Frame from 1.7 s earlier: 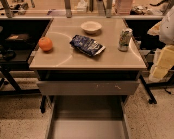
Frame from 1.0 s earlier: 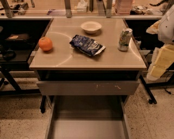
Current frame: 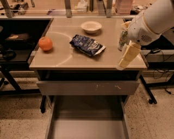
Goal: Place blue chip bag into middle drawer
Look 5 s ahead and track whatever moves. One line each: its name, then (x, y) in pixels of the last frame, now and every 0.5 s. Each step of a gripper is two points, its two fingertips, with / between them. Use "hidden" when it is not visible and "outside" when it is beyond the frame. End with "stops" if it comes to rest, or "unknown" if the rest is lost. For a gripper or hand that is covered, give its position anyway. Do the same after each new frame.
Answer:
robot gripper: (119, 68)/(121, 26) (109, 67)/(112, 28) (99, 65)/(103, 30) (92, 60)/(99, 30) (85, 56)/(94, 30) (81, 57)/(89, 31) (80, 58)/(87, 34) (79, 58)/(86, 36) (79, 53)/(85, 38) (80, 51)/(84, 41) (82, 51)/(86, 42)

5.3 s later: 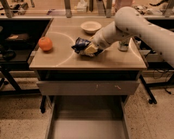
blue chip bag: (88, 48) (94, 54) (104, 73) (112, 89) (113, 91) (107, 108) (101, 117) (100, 116) (98, 114) (96, 113) (94, 115)
robot gripper: (85, 51)/(88, 43) (91, 60)/(94, 48) (102, 80)/(105, 66) (111, 96)/(113, 82) (111, 98)/(114, 84) (107, 115)/(107, 101) (102, 124)/(101, 112) (101, 122)/(100, 111) (99, 119)/(98, 109) (96, 118)/(96, 108) (94, 120)/(95, 110)

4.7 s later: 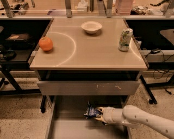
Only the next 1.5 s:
blue chip bag: (95, 114) (94, 116) (94, 118) (93, 119)
robot gripper: (94, 118)/(95, 109) (93, 121)/(94, 111) (93, 123)/(94, 112) (92, 125)/(93, 111)

